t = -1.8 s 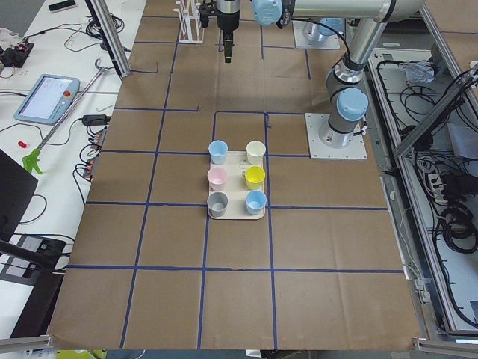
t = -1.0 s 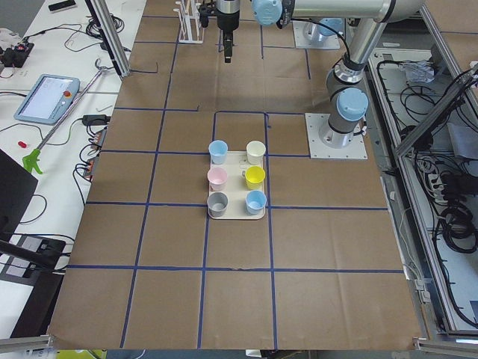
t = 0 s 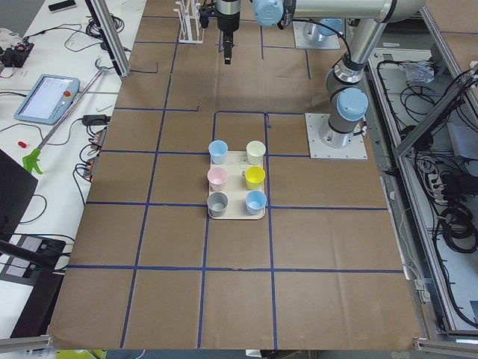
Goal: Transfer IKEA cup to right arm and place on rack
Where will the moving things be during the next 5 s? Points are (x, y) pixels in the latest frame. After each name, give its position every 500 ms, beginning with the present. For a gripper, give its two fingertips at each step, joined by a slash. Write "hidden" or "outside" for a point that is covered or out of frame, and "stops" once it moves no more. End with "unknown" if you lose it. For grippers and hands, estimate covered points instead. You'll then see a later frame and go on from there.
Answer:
light blue cup: (218, 152) (218, 152) (218, 152) (218, 152) (218, 152) (218, 152) (218, 150) (217, 146) (214, 133) (209, 103) (204, 73)
robot's left gripper: (227, 66)/(228, 51) (226, 91)/(227, 74) (223, 110)/(225, 93) (223, 136)/(225, 119) (224, 148)/(225, 132) (222, 152)/(224, 135) (221, 151)/(223, 139) (221, 146)/(221, 145) (216, 132)/(216, 131) (212, 90)/(212, 89) (210, 58)/(210, 57)
robot's right gripper: outside outside outside outside outside outside outside outside/(221, 1) outside/(227, 5) stops

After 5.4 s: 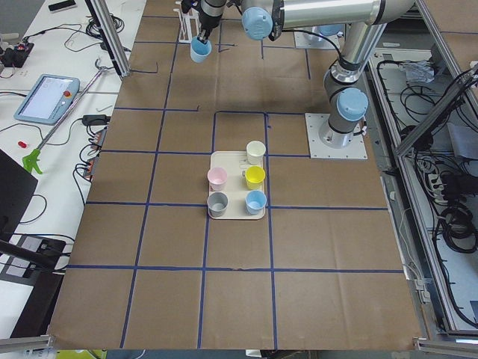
light blue cup: (200, 49) (203, 37) (206, 28) (212, 27) (218, 25) (221, 25) (221, 25) (221, 25) (221, 25) (221, 25) (217, 22)
robot's left gripper: (203, 41)/(203, 40) (202, 31)/(203, 30) (218, 26)/(219, 25) (228, 25)/(229, 25) (229, 23)/(230, 22) (230, 22)/(230, 22) (230, 22)/(230, 22) (230, 22)/(230, 22) (230, 22)/(230, 22) (229, 22)/(230, 22) (223, 23)/(234, 17)
robot's right gripper: outside/(228, 7) outside/(228, 8) outside/(229, 8) outside/(230, 14) (223, 8)/(234, 22) (219, 12)/(231, 26) (215, 16)/(227, 29) (213, 16)/(224, 30) stops

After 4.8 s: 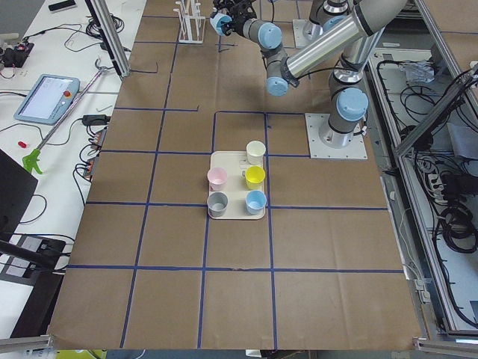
light blue cup: (221, 25) (209, 17) (198, 9) (186, 2) (180, 1) (176, 0) (171, 0) (175, 8) (178, 16) stops
robot's left gripper: (226, 23)/(232, 19) (219, 27)/(235, 16) (211, 38)/(225, 24) (190, 54)/(200, 37) (193, 61)/(197, 43) (229, 65)/(230, 50) (240, 65)/(240, 49) (245, 77)/(245, 62) (263, 111)/(262, 93) (265, 130)/(264, 112) (259, 138)/(258, 120)
robot's right gripper: (213, 20)/(222, 30) (209, 16)/(217, 26) (191, 2)/(198, 12) outside outside outside outside (170, 1)/outside (173, 6)/outside outside outside

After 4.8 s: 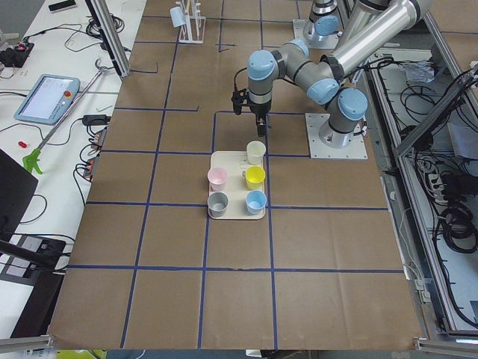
cream cup: (255, 153) (255, 153) (255, 153) (254, 153) (251, 153) (240, 134) (221, 94) (201, 54) (191, 28) (193, 21) (202, 23)
robot's left gripper: (262, 134)/(261, 116) (255, 146)/(254, 128) (257, 153)/(257, 136) (258, 154)/(258, 139) (255, 149)/(255, 147) (244, 140)/(244, 140) (219, 95)/(219, 95) (202, 40)/(202, 39) (192, 16)/(193, 15) (201, 19)/(202, 18) (219, 25)/(220, 25)
robot's right gripper: outside outside outside outside/(220, 2) outside/(222, 6) outside/(222, 6) outside/(222, 6) outside/(222, 6) outside/(226, 12) stops

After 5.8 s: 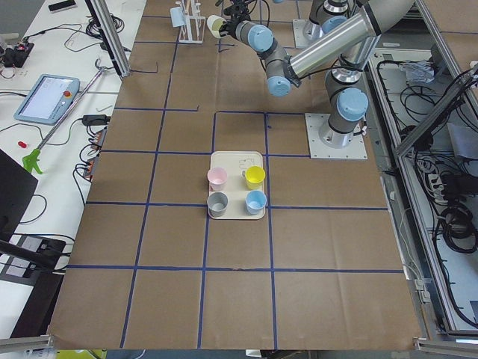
cream cup: (217, 26) (217, 26) (217, 26) (217, 26) (217, 25) (217, 25) (216, 24) (211, 20) (206, 16) hidden hidden
robot's left gripper: (225, 24)/(226, 24) (225, 24)/(226, 24) (225, 24)/(226, 24) (225, 24)/(226, 23) (225, 24)/(226, 23) (225, 23)/(226, 23) (219, 26)/(231, 19) (215, 30)/(231, 19) (209, 50)/(223, 34) (208, 73)/(216, 55) (213, 76)/(219, 60)
robot's right gripper: (218, 8)/(229, 24) (216, 12)/(228, 27) (210, 15)/(223, 30) (207, 18)/(220, 33) (208, 21)/(218, 33) (208, 22)/(217, 33) (208, 22)/(217, 33) (208, 22)/(217, 33) (199, 13)/(207, 24) (186, 4)/(193, 13) outside

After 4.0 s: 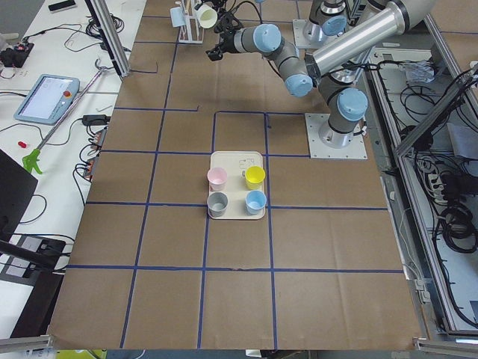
cream cup: (206, 16) hidden hidden hidden hidden hidden hidden (180, 4) stops
robot's left gripper: (210, 48)/(224, 33) (208, 72)/(216, 54) (213, 77)/(219, 61) (223, 64)/(225, 50) (229, 68)/(230, 53) (228, 67)/(228, 53) stops
robot's right gripper: (200, 14)/(208, 25) (187, 5)/(193, 14) outside outside outside outside outside outside outside outside outside

